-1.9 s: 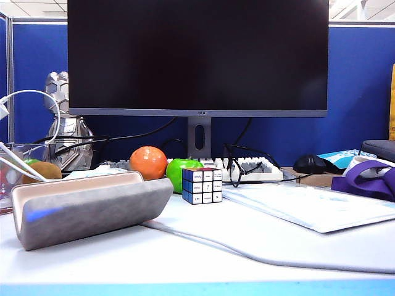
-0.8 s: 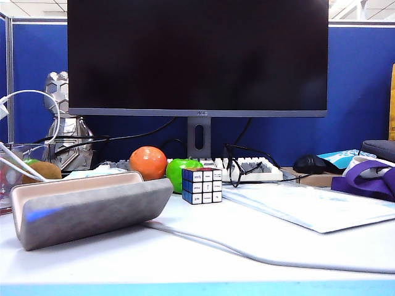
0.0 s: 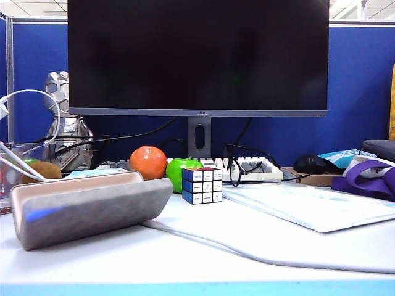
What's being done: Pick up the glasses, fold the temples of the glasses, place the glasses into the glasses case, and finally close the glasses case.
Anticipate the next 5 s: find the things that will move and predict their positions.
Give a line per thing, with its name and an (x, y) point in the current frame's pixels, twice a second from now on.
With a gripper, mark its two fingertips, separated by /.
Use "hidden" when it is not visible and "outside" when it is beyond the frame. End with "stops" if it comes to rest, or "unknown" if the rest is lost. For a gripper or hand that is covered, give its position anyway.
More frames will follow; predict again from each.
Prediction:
black-framed glasses: (244, 165) (244, 165) (244, 165) (244, 165) (244, 165) (244, 165) (240, 146) (227, 103) (207, 61) (193, 17) hidden
robot's right gripper: outside (251, 31)/(253, 32) (232, 104)/(242, 108) (225, 146)/(241, 148) (219, 145)/(234, 146) (224, 158)/(234, 159) (224, 149)/(226, 149) (214, 102)/(216, 103) (207, 48)/(209, 49) outside outside

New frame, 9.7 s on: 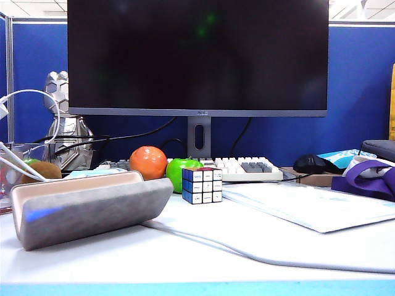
black-framed glasses: hidden hidden hidden hidden (133, 60) (106, 171) (95, 176) (101, 167) (98, 184) (100, 209) (109, 222)
gray glasses case: (90, 209) (90, 209) (90, 209) (90, 209) (90, 209) (93, 207) (92, 207) (89, 209) (94, 206) (96, 213) (89, 223)
robot's left gripper: outside outside outside outside (55, 30)/(55, 30) (61, 31)/(61, 31) (59, 35)/(59, 35) (59, 35)/(59, 35) (59, 36)/(59, 36) (57, 39)/(57, 39) (57, 40)/(57, 40)
robot's right gripper: outside outside outside outside (136, 41)/(137, 44) (107, 163)/(107, 163) (98, 157)/(99, 158) (104, 139)/(104, 139) (103, 168)/(103, 168) (106, 194)/(106, 194) (115, 198)/(114, 200)

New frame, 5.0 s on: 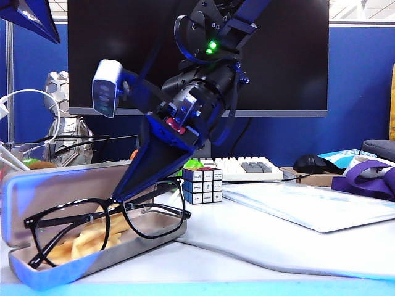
black-framed glasses: (109, 222) (110, 224) (124, 220) (125, 223) (125, 223) (123, 223) (106, 223) (101, 225) stops
robot's left gripper: (57, 40)/(57, 40) (58, 45)/(58, 45) (58, 46)/(58, 46) (57, 48)/(57, 48) (57, 48)/(57, 48) (57, 48)/(57, 48) (58, 50)/(58, 50) (58, 50)/(58, 50) (58, 50)/(58, 50) (68, 76)/(68, 76) (81, 114)/(81, 114)
robot's right gripper: (114, 198)/(113, 199) (120, 209)/(120, 209) (119, 203)/(117, 204) (138, 175)/(138, 176) (190, 182)/(195, 184) (192, 206)/(197, 206) (171, 200)/(177, 199) (152, 191)/(158, 189) (168, 194)/(175, 192) (161, 165)/(170, 167) (156, 180)/(166, 182)

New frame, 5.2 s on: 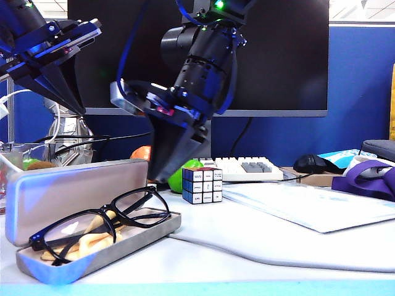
robot's left gripper: (82, 114)/(82, 114) (84, 113)/(84, 113) (84, 113)/(84, 113) (84, 113)/(84, 113) (91, 114)/(91, 114) (97, 130)/(97, 130) (88, 136)/(88, 136) (87, 140)/(87, 140) (87, 140)/(87, 140) (93, 137)/(93, 137) (93, 138)/(93, 138)
robot's right gripper: (149, 180)/(159, 182) (142, 190)/(153, 192) (140, 196)/(151, 198) (136, 195)/(148, 197) (171, 171)/(181, 175) (186, 198)/(188, 199) (179, 230)/(181, 230) (169, 235)/(171, 236) (209, 207)/(211, 208) (203, 216)/(205, 218) (151, 228)/(153, 230)

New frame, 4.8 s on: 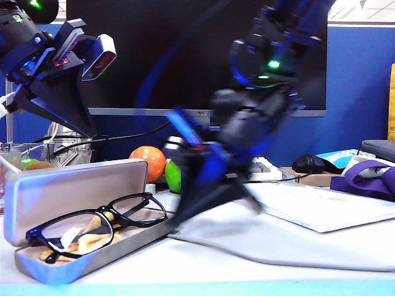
black-framed glasses: (97, 226) (89, 226) (87, 225) (86, 224) (85, 223) (85, 223) (86, 222) (89, 220) hidden hidden hidden
gray glasses case: (86, 220) (79, 220) (76, 219) (74, 218) (72, 218) (73, 217) (73, 217) (76, 214) (81, 231) stops
robot's left gripper: (93, 137)/(93, 137) (86, 158)/(86, 158) (84, 163)/(84, 163) (92, 156)/(92, 156) (96, 158)/(96, 158) (83, 151)/(83, 151) (82, 179)/(82, 179) (92, 173)/(92, 173) (129, 184)/(129, 184) (131, 160)/(131, 160) (128, 11)/(128, 11)
robot's right gripper: (171, 226)/(173, 228) (152, 245)/(154, 247) (143, 239)/(145, 241) (143, 238)/(145, 239) (141, 236)/(143, 238) (141, 236)/(143, 237) (141, 236)/(143, 237) (141, 235)/(143, 237) (139, 233)/(141, 235) (152, 198)/(154, 200) (192, 54)/(193, 55)

